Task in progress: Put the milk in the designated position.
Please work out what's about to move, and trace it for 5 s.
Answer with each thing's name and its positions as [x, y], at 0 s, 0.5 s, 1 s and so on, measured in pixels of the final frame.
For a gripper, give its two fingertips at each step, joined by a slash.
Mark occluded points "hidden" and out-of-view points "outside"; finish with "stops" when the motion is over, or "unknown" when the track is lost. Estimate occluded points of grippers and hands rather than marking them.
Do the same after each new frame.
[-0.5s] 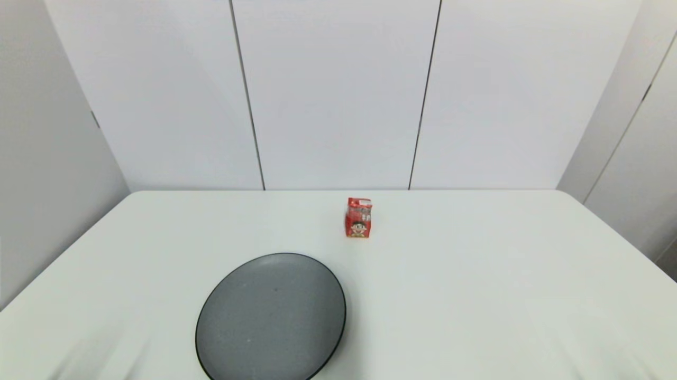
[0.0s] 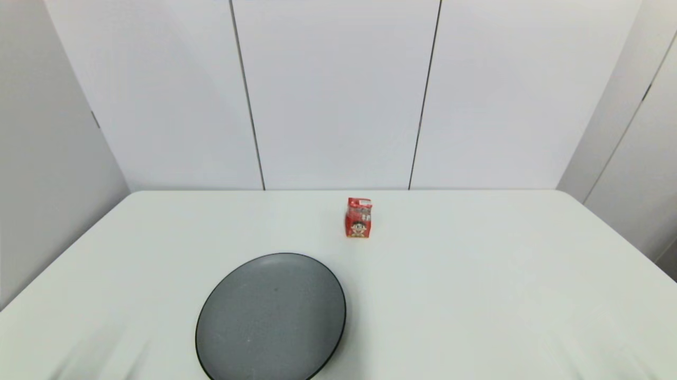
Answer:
red milk carton: [359, 217] [359, 217] [359, 217] [359, 217] [359, 217] [359, 217] [359, 217] [359, 218] [360, 220] [346, 204] [278, 180]
robot's left gripper: outside outside outside/[39, 335] [159, 162]/[190, 214] [299, 167]/[312, 206] [329, 184]/[342, 214] [349, 195]/[362, 223] [365, 207]/[376, 229] [369, 218]/[372, 224] [359, 197]/[363, 202] [287, 172]/[292, 176]

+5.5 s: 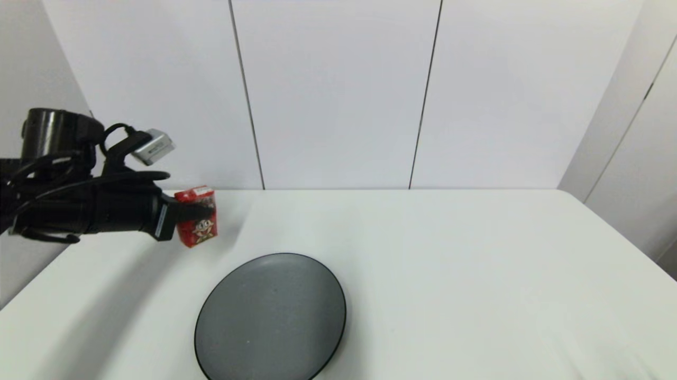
red milk carton: [196, 216] [158, 263] [159, 284] [162, 290] [164, 294] stops
robot's left gripper: [206, 207]/[213, 211] [167, 251]/[176, 254] [168, 271]/[178, 274] [170, 275]/[185, 280] [161, 273]/[195, 283] [141, 266]/[185, 279] [87, 292]/[143, 313] [28, 364]/outside outside outside outside

